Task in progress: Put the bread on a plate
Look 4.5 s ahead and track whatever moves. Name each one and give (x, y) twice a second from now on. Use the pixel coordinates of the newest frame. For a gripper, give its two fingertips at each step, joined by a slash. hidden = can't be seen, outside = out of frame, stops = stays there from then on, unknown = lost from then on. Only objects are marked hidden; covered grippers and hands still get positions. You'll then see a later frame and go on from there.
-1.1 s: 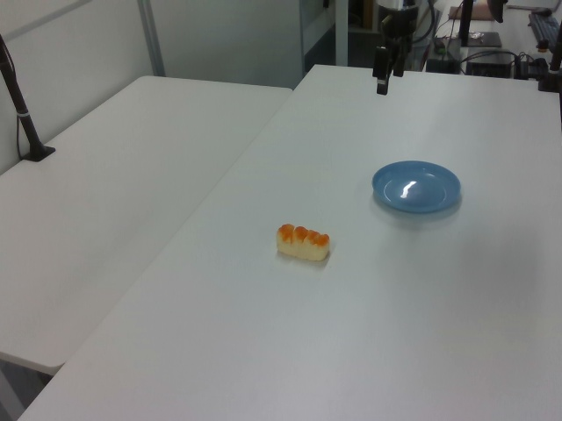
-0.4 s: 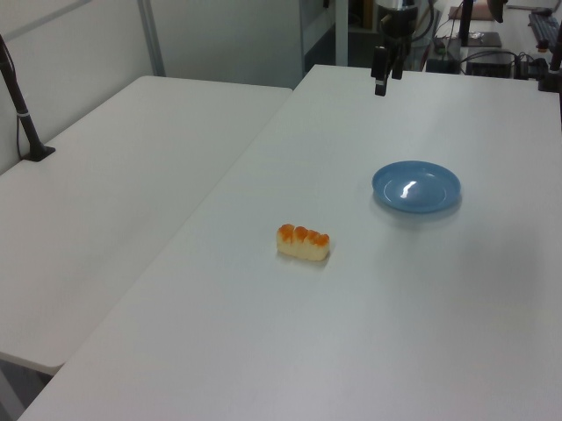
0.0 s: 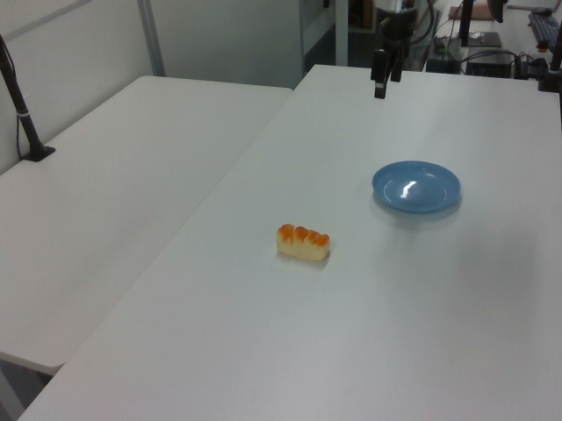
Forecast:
bread loaf: (303, 242) (303, 242) (303, 242) (303, 242) (303, 233) (309, 211) (370, 171) (411, 179) (417, 190) (417, 190)
gripper: (395, 83)/(380, 98) (366, 124)/(354, 142) (336, 186)/(321, 207) (316, 218)/(298, 239) (307, 238)/(290, 258) (310, 208)/(300, 221) (372, 167)/(367, 180) (411, 176)/(408, 190) (415, 168)/(410, 189) (397, 117)/(385, 137)

